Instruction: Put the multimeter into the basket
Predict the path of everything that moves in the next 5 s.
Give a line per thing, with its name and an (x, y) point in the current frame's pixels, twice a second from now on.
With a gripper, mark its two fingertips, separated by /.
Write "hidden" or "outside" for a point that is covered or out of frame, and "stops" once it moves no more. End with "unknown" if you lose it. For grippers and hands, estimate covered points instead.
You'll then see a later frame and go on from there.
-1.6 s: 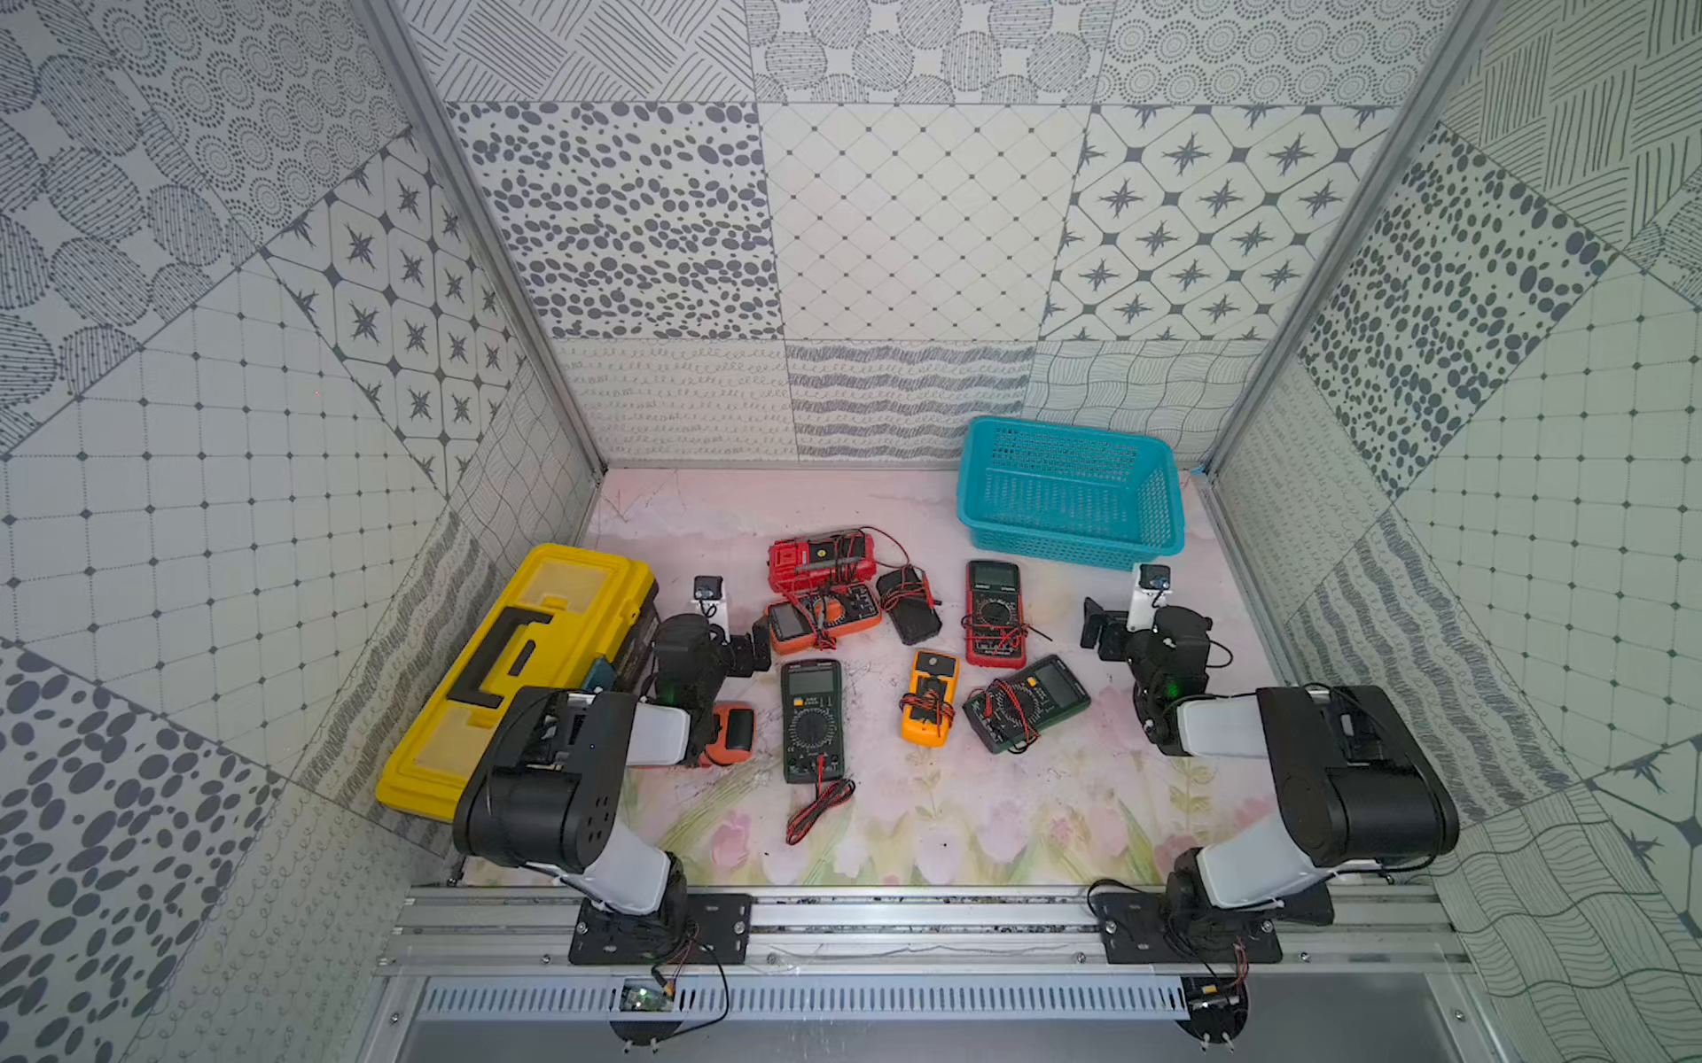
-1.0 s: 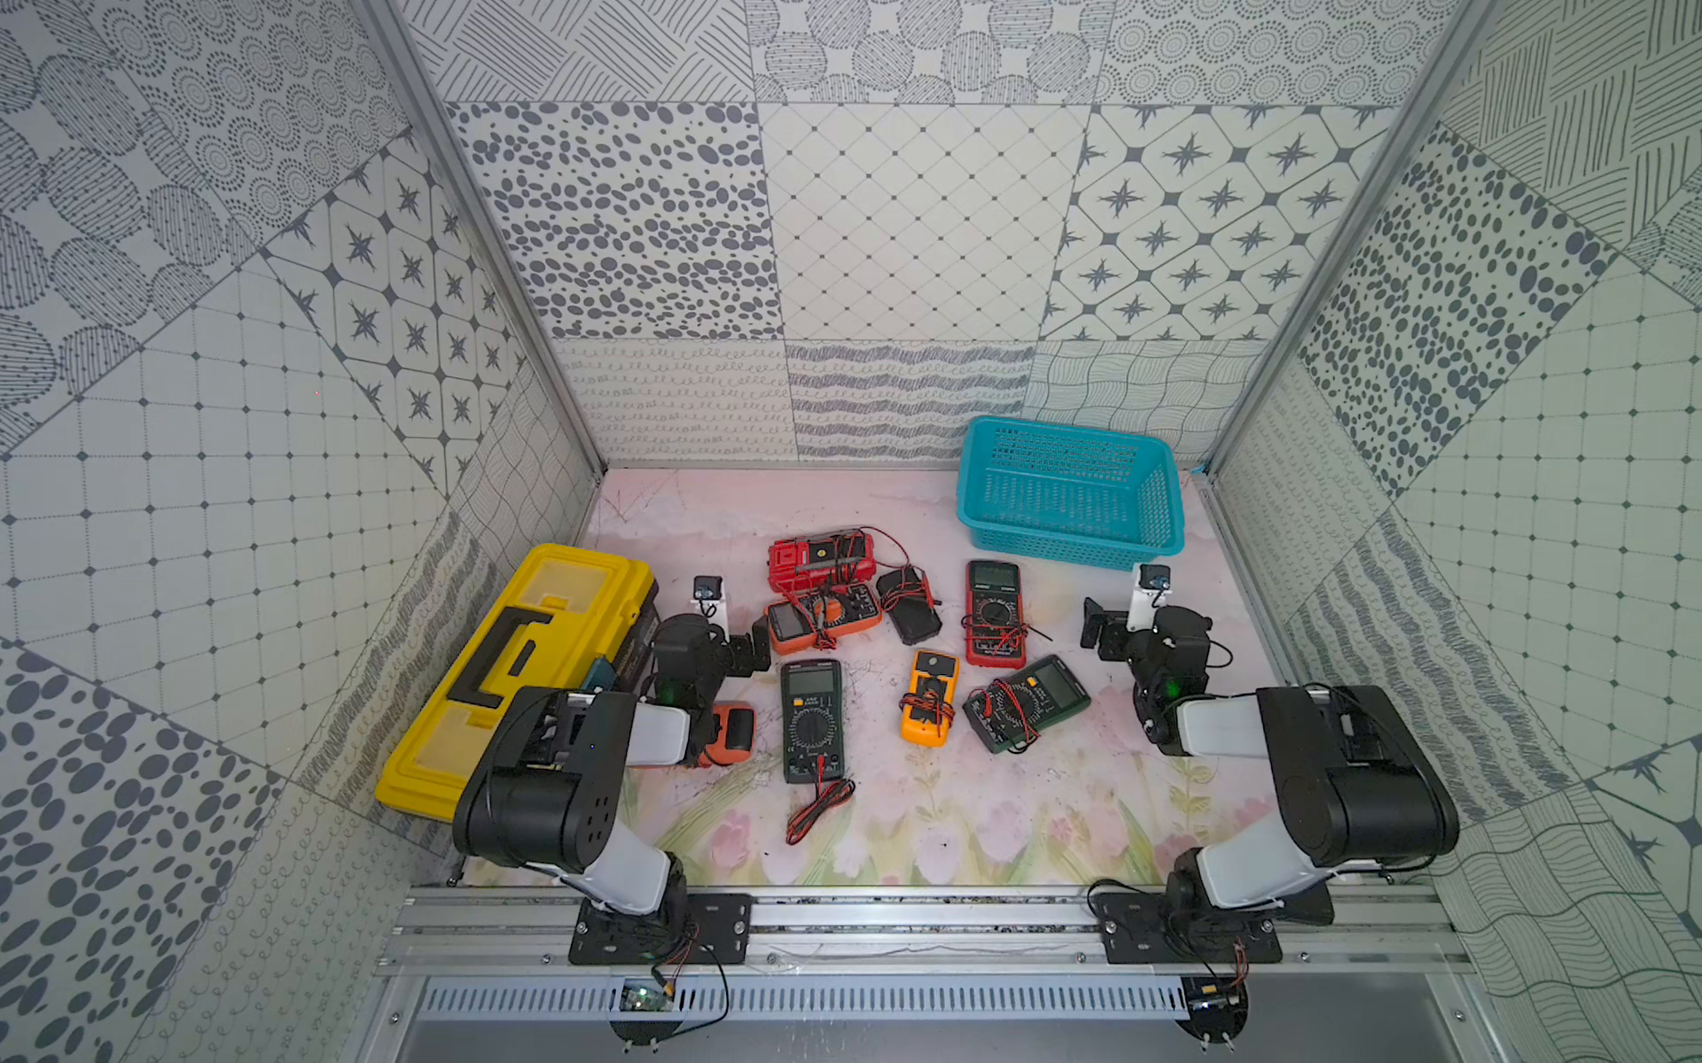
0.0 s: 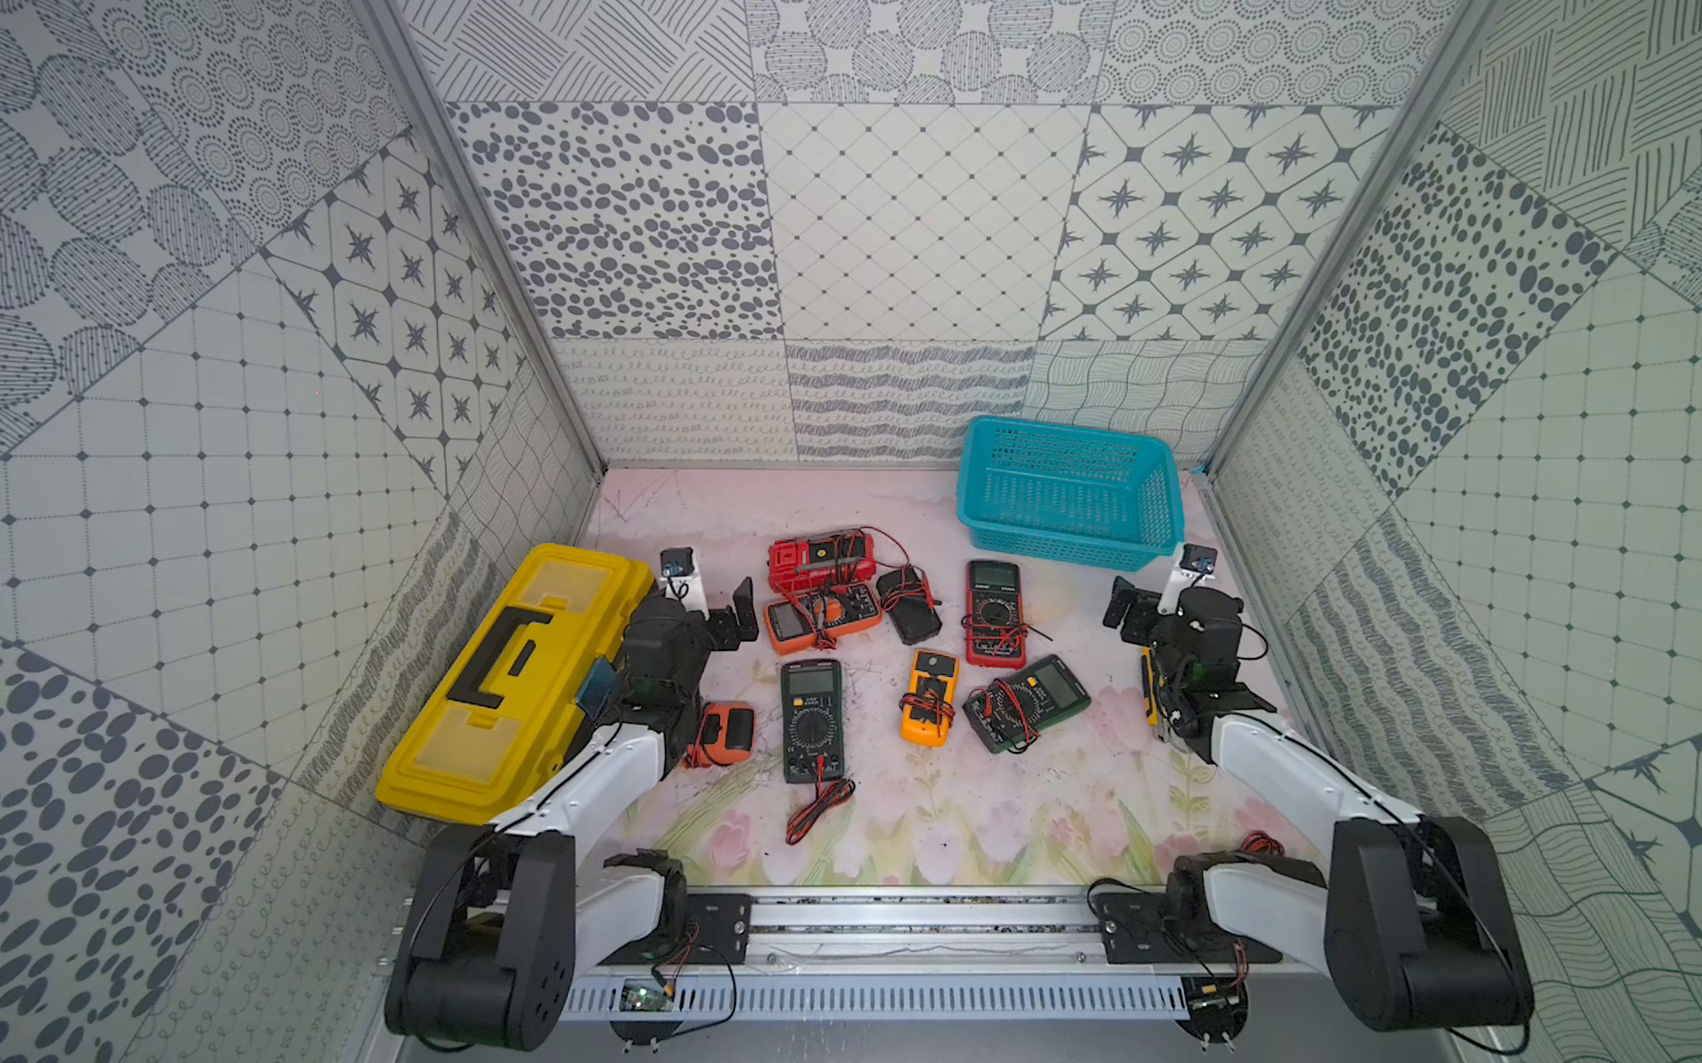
robot's left gripper: (683, 584)/(748, 582) (741, 579)/(803, 579) (838, 602)/(900, 612) (903, 623)/(941, 633) (948, 617)/(961, 622) (956, 631)/(965, 635) (951, 637)/(958, 640) (950, 640)/(956, 642) (922, 620)/(944, 625) (882, 603)/(909, 603) (885, 609)/(911, 608)
robot's right gripper: (1117, 581)/(1181, 594) (1110, 589)/(1172, 610) (1053, 596)/(1108, 615) (1019, 597)/(1062, 614) (1008, 596)/(1045, 615) (996, 606)/(1022, 624) (976, 566)/(987, 580) (971, 592)/(989, 605) (988, 608)/(1038, 617) (964, 615)/(1019, 606) (955, 620)/(1007, 607)

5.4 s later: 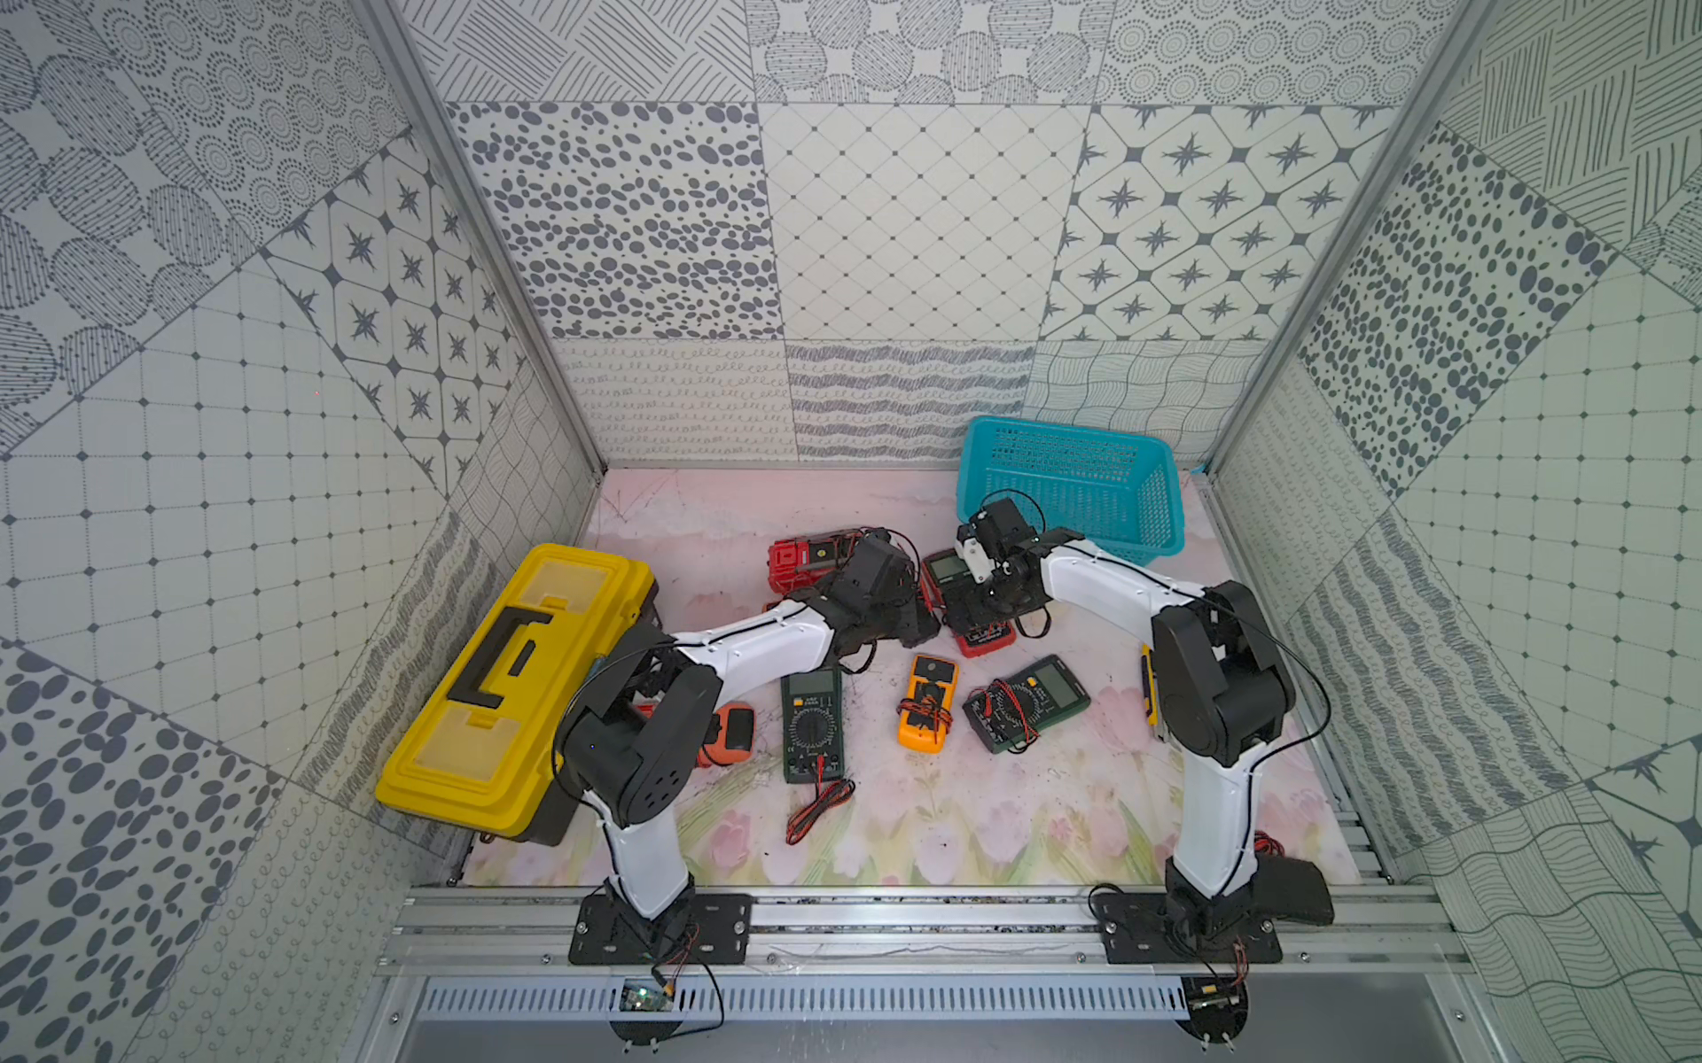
red multimeter with dark face: (968, 601) (968, 614) (968, 614) (965, 609) (957, 601) (952, 603) (965, 543) (1042, 472) (1015, 485) (994, 526) (985, 540)
teal plastic basket: (1069, 492) (1069, 492) (1069, 492) (1069, 492) (1069, 492) (1069, 492) (1069, 492) (1069, 492) (1067, 494) (1058, 521) (1051, 529)
robot's left gripper: (898, 608)/(920, 607) (941, 605)/(941, 605) (947, 615)/(947, 615) (946, 608)/(946, 608) (944, 607)/(944, 607) (935, 615)/(936, 615) (868, 581)/(915, 576) (838, 585)/(899, 578) stops
robot's right gripper: (950, 628)/(1000, 610) (966, 627)/(1002, 637) (971, 627)/(989, 643) (969, 625)/(981, 640) (955, 608)/(967, 623) (956, 617)/(968, 628) (969, 572)/(982, 578) (1043, 476)/(1057, 487) (1014, 498)/(1027, 509) (995, 546)/(1005, 559) (979, 559)/(991, 573)

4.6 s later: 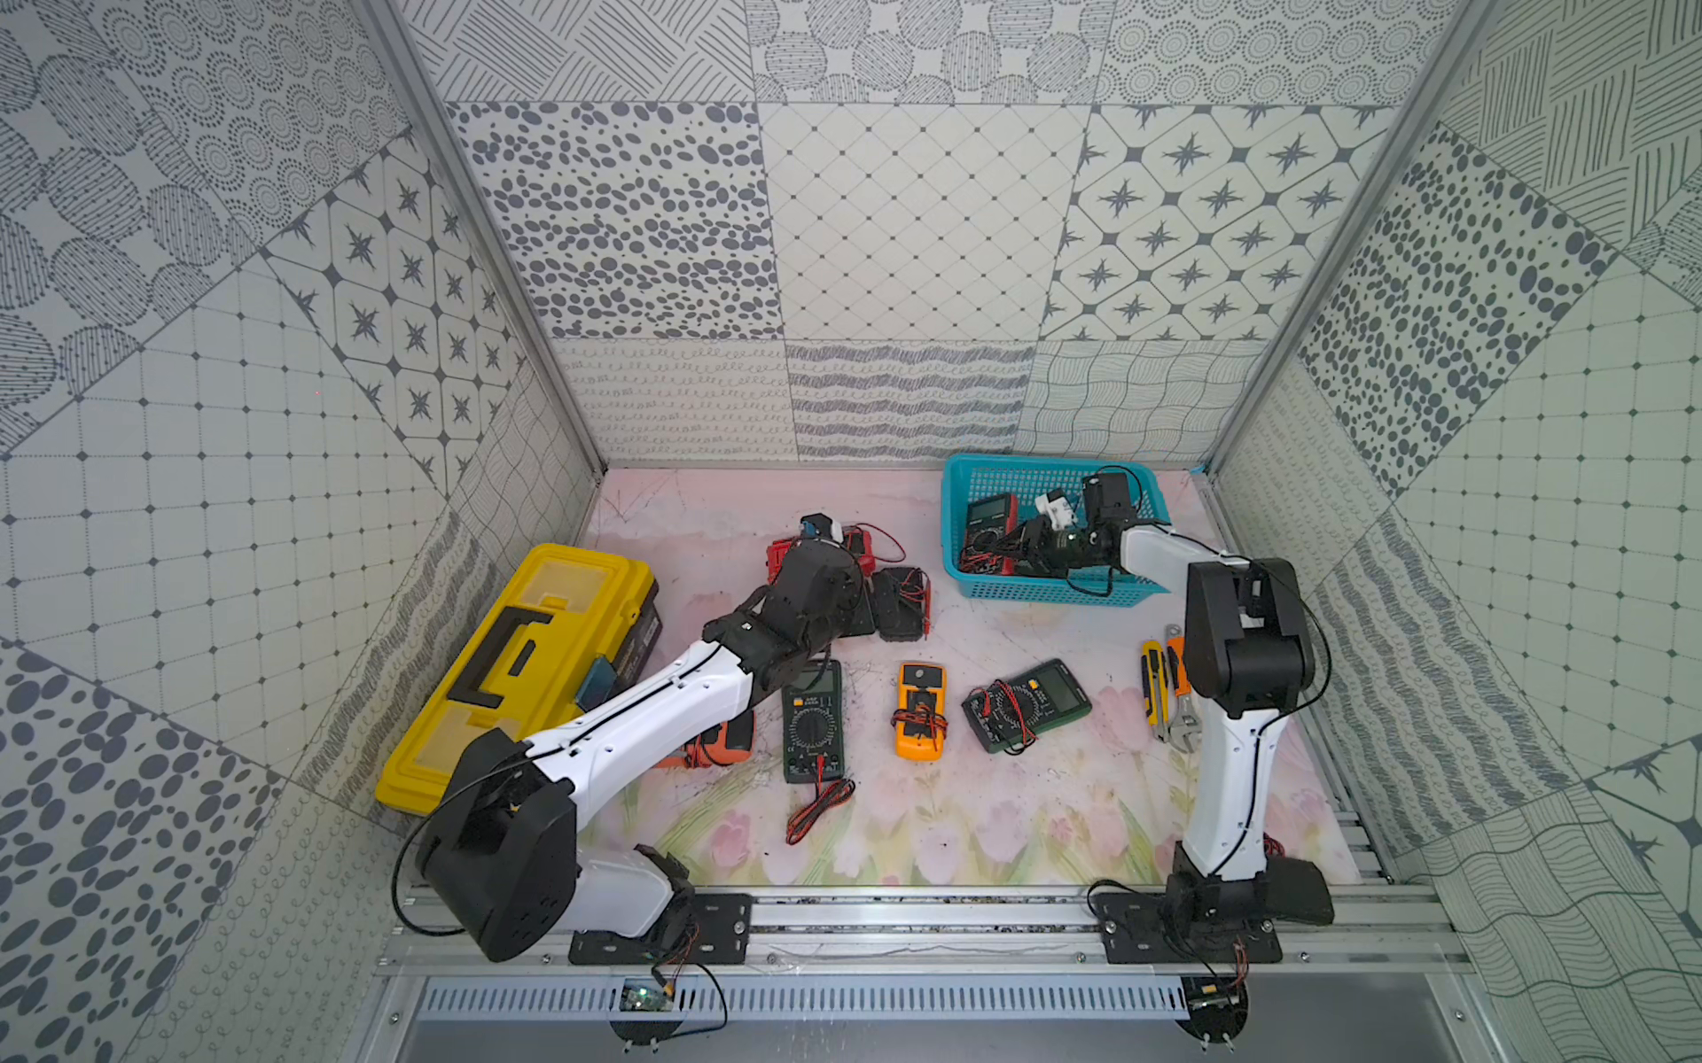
robot's left gripper: (834, 590)/(895, 583) (834, 592)/(896, 584) (836, 592)/(892, 586) (901, 636)/(952, 645) (978, 677)/(1017, 690) (987, 691)/(1022, 703) (1002, 709)/(1009, 711) stops
robot's right gripper: (990, 549)/(1001, 562) (976, 556)/(996, 577) (1003, 515)/(1045, 539) (1065, 628)/(1115, 661) (1061, 712)/(1099, 754) (1042, 698)/(1072, 740) (1031, 674)/(1054, 712) (1028, 677)/(1047, 708) (1011, 663)/(1026, 685) (1013, 679)/(1031, 698) (1019, 684)/(1031, 695)

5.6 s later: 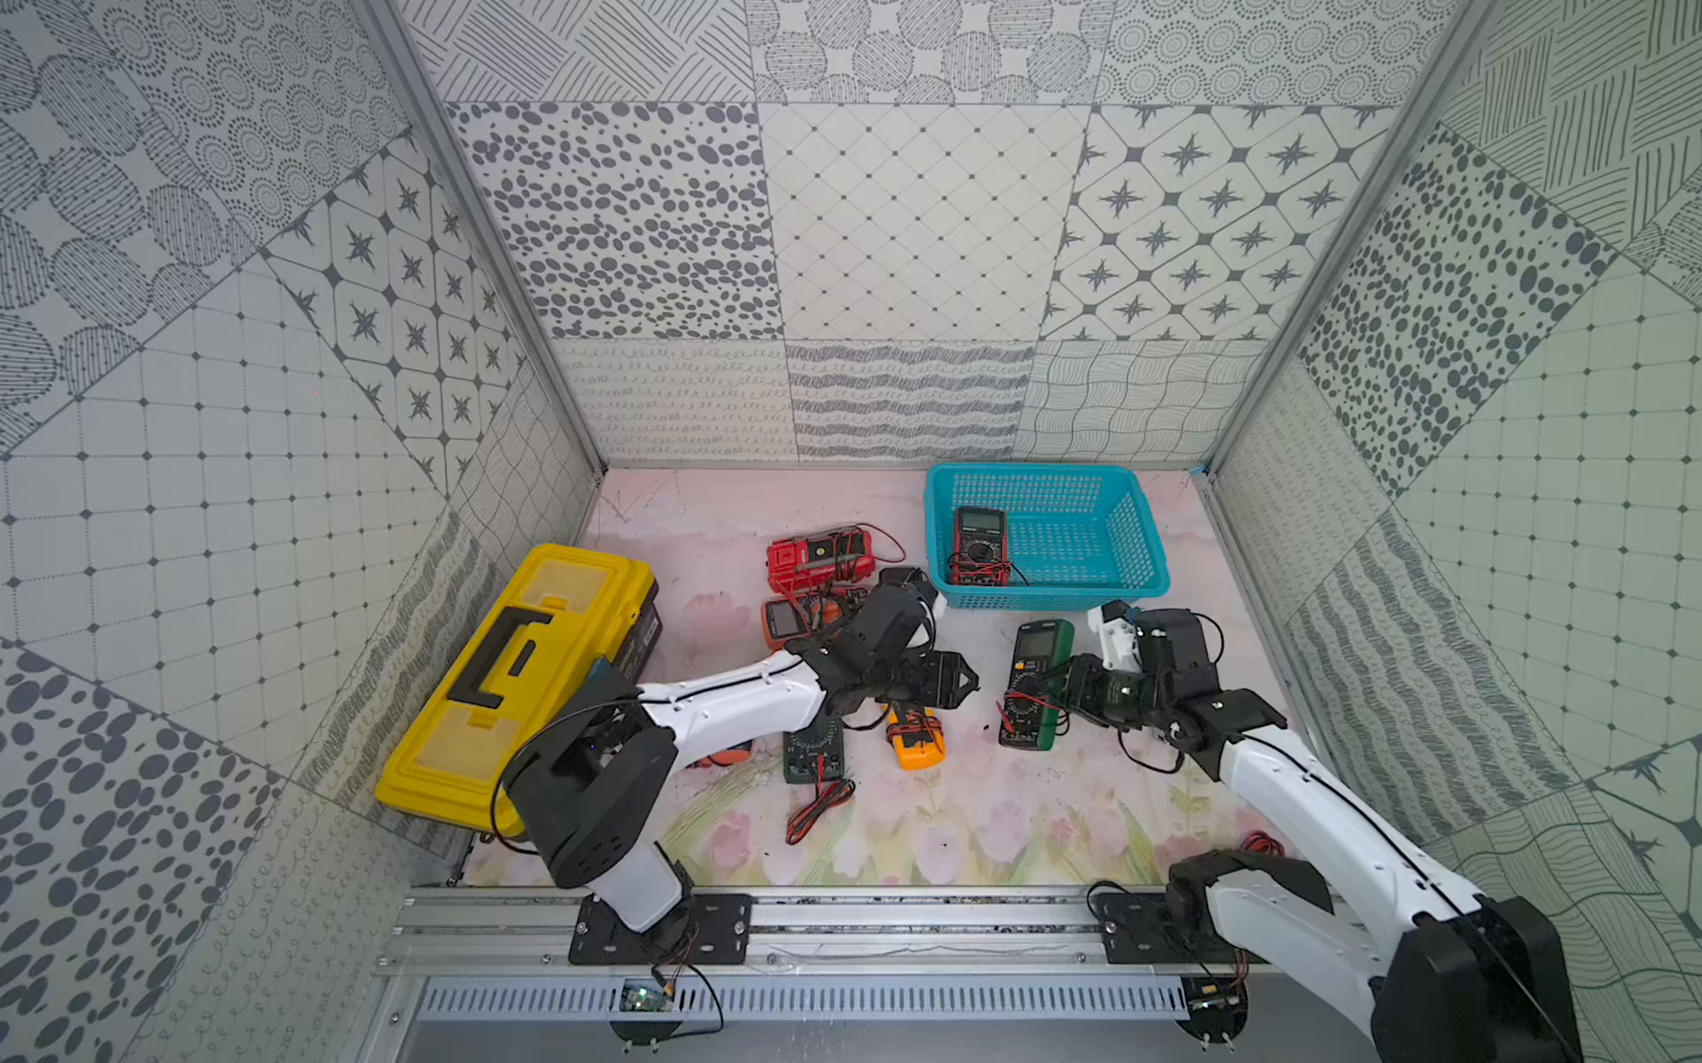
green multimeter wrapped in leads: (1034, 683) (1038, 602) (1065, 496) (1054, 513) (1037, 537) (1039, 543) stops
robot's left gripper: (941, 673)/(978, 679) (878, 641)/(937, 644) (861, 634)/(922, 637) (848, 635)/(910, 635) (843, 634)/(905, 634) (837, 637)/(899, 635) (835, 637)/(897, 634) (794, 627)/(858, 616) (720, 666)/(780, 637) (699, 689)/(758, 654) (703, 696)/(760, 661)
robot's right gripper: (1036, 682)/(1050, 689) (1039, 580)/(1050, 584) (1074, 492)/(1082, 497) (1059, 511)/(1067, 515) (1039, 539)/(1047, 545) (1035, 541)/(1046, 549) (1044, 542)/(1077, 555) (1072, 504)/(1119, 513) (950, 627)/(1004, 621) (875, 694)/(929, 679) (885, 723)/(937, 706)

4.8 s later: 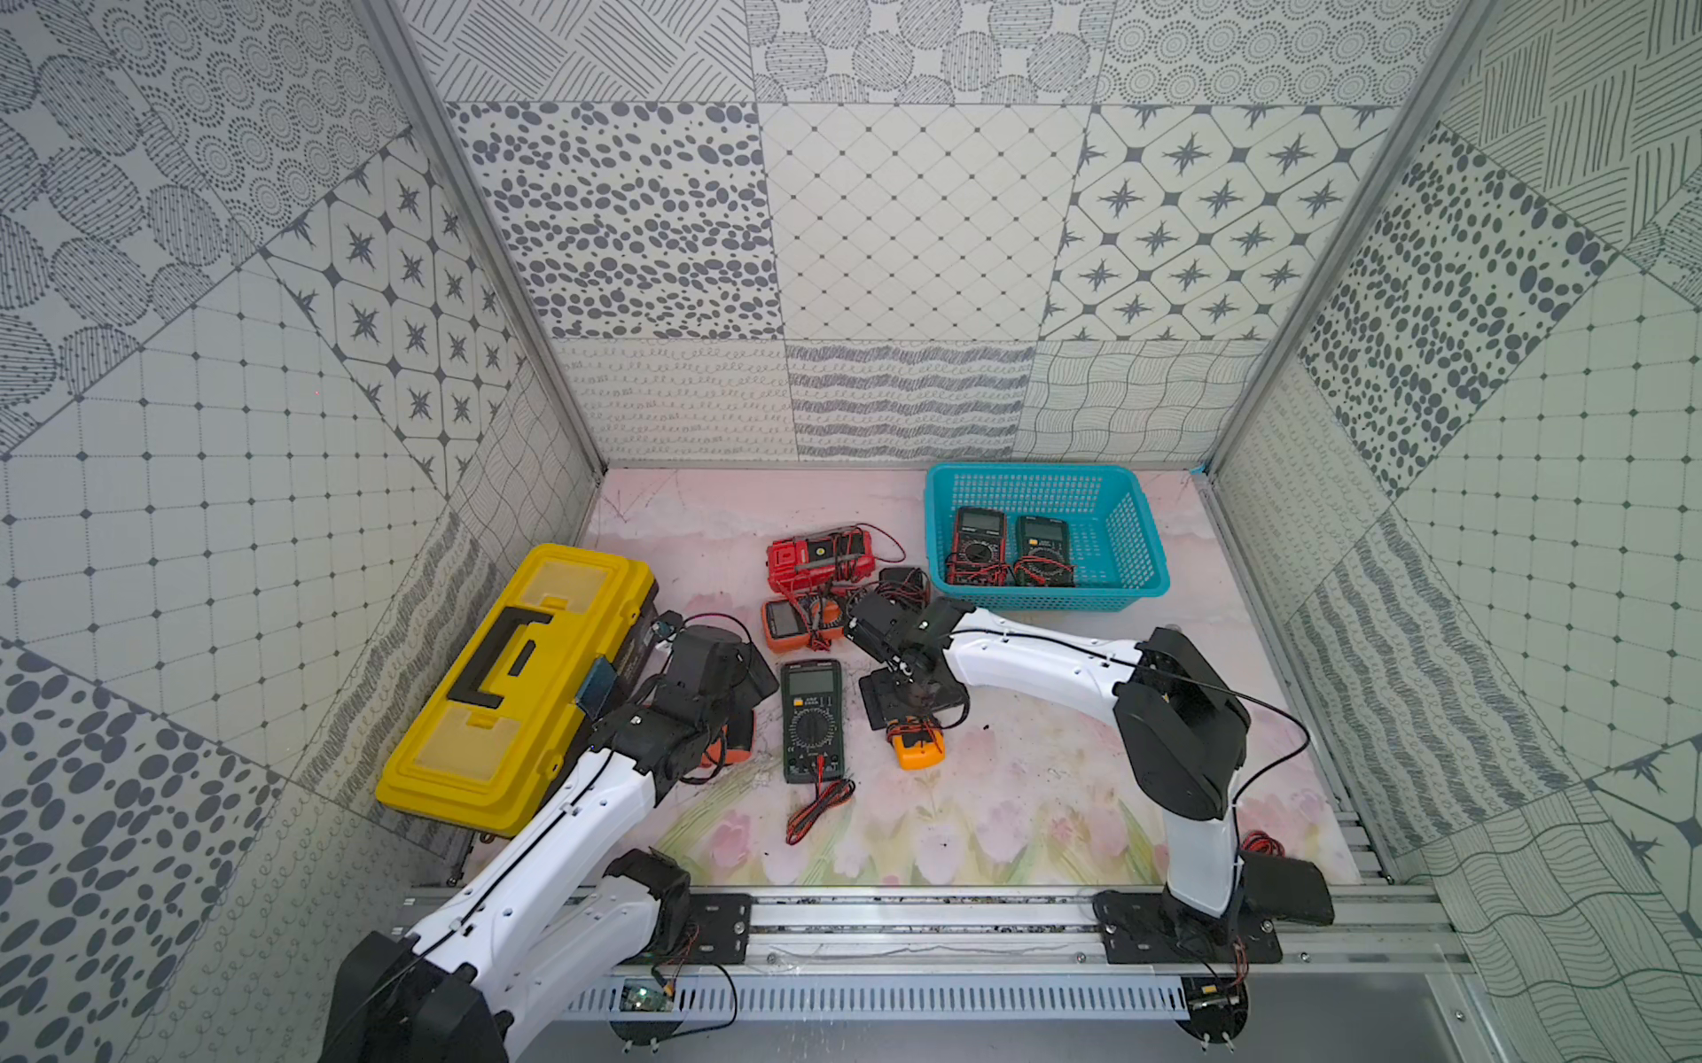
yellow multimeter: (910, 720) (915, 717) (959, 634) (1059, 542) (1102, 533) (1097, 548) stops
robot's right gripper: (882, 714)/(937, 697) (890, 730)/(933, 715) (914, 672)/(959, 654) (1041, 540)/(1090, 535) (1087, 532)/(1130, 529) (1077, 556)/(1118, 552) (1075, 557)/(1117, 556) (1087, 512)/(1142, 513) (962, 563)/(1023, 554) (854, 660)/(909, 646) (812, 720)/(864, 700)

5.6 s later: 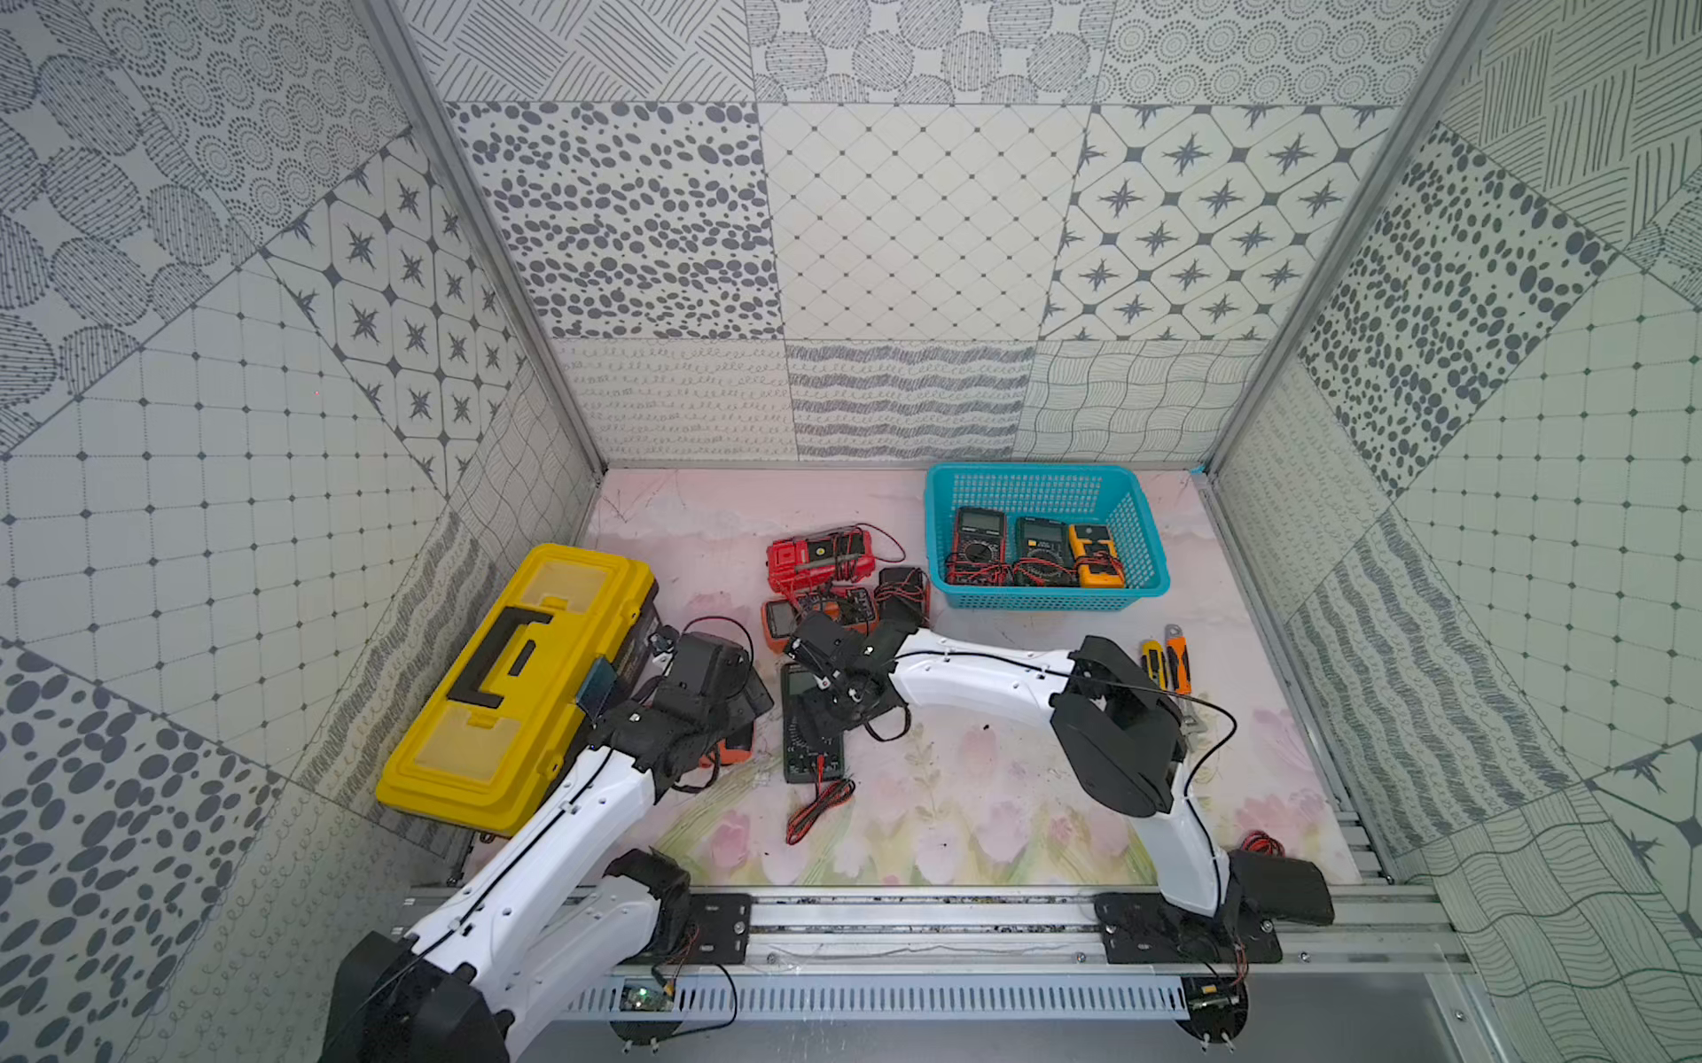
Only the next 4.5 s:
dark green multimeter with trailing leads: (811, 723) (833, 721) (843, 718) (843, 718) (843, 718) (849, 702) (876, 647) (943, 522) (977, 479) (979, 508)
robot's right gripper: (809, 731)/(854, 708) (834, 725)/(870, 707) (842, 728)/(895, 701) (817, 729)/(870, 696) (828, 749)/(874, 714) (830, 750)/(876, 715) (852, 674)/(903, 645) (936, 531)/(993, 519) (957, 491)/(1011, 487) (959, 526)/(1011, 524)

